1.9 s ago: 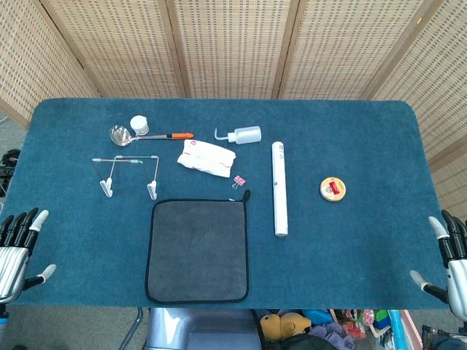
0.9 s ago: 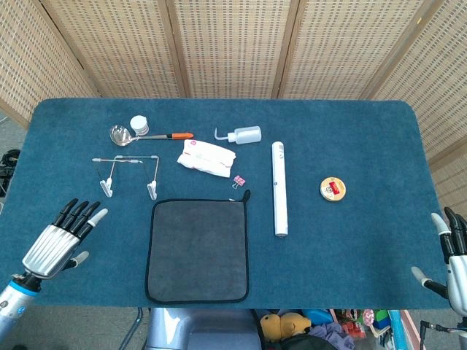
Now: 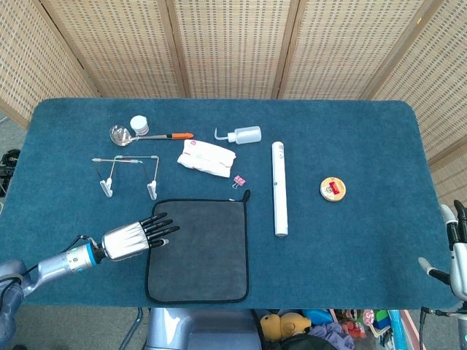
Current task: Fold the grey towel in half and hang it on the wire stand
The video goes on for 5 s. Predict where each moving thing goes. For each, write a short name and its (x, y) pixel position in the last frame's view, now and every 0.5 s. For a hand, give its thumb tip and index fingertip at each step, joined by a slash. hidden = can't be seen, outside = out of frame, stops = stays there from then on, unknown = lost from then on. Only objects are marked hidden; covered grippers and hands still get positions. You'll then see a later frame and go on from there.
grey and blue towel: (198, 251) (198, 251) (198, 251) (198, 251) (198, 251) (204, 251) (210, 250) (218, 249) (222, 249) stops
left robot hand: (146, 248)/(167, 242) (155, 246)/(169, 242) (161, 246)/(170, 244) (162, 245)/(167, 244) (163, 243)/(168, 243) (179, 243)/(184, 243) (205, 242)/(210, 242) (227, 241)/(232, 240) (238, 241)/(247, 239) (238, 243)/(269, 235) (215, 241)/(251, 234)
right robot hand: (420, 259)/(442, 206) (420, 258)/(442, 206) (421, 258)/(444, 206) (421, 259)/(444, 206) (421, 259)/(444, 206) (420, 259)/(443, 206) (421, 260)/(444, 206) (425, 258)/(449, 205) stops

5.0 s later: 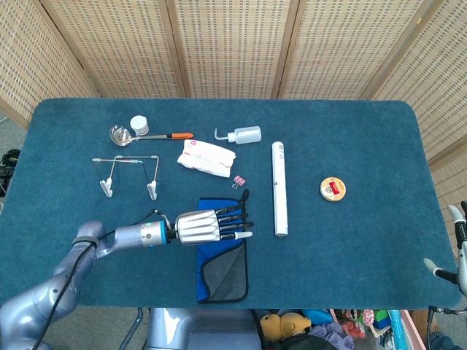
left robot hand: (215, 241)/(251, 234) (196, 261)/(222, 259) (204, 267)/(224, 266) (215, 272)/(227, 271) (219, 271)/(224, 271) (231, 285)/(236, 284) (238, 295)/(268, 298) (230, 241)/(256, 233) (197, 206)/(218, 182) (195, 204)/(210, 179) (201, 209)/(215, 186)

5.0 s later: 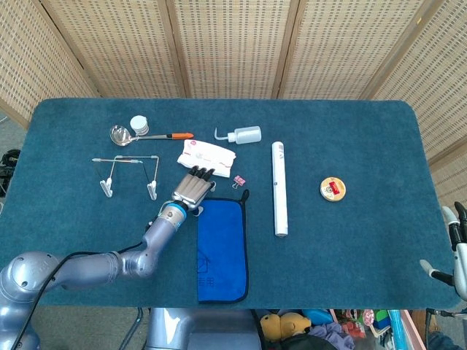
grey and blue towel: (223, 250) (223, 250) (223, 250) (223, 251) (223, 251) (220, 246) (209, 209) (190, 155) (155, 124) (121, 132) (112, 145)
left robot hand: (201, 209)/(215, 186) (204, 210)/(216, 190) (204, 211)/(215, 194) (205, 213)/(213, 200) (206, 211)/(213, 200) (203, 203)/(210, 192) (192, 172)/(197, 161) (168, 129)/(172, 117) (130, 104)/(133, 90) (90, 116)/(91, 102) (72, 140)/(75, 127)
right robot hand: (421, 261)/(444, 208) (422, 261)/(443, 207) (421, 261)/(442, 207) (420, 262)/(442, 208) (420, 262)/(442, 208) (420, 263)/(442, 209) (420, 264)/(442, 210) (419, 264)/(440, 210) (416, 264)/(435, 209) (411, 266)/(429, 212) (408, 269)/(425, 215)

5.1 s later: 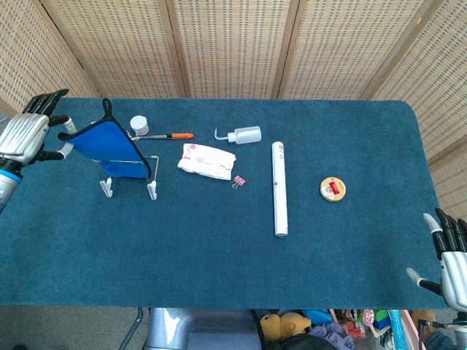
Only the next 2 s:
grey and blue towel: (111, 147) (107, 161) (114, 175) (120, 181) (123, 179)
left robot hand: (70, 145)/(73, 132) (66, 170)/(70, 159) (73, 190)/(81, 168) (77, 201)/(89, 158) (74, 207)/(82, 155)

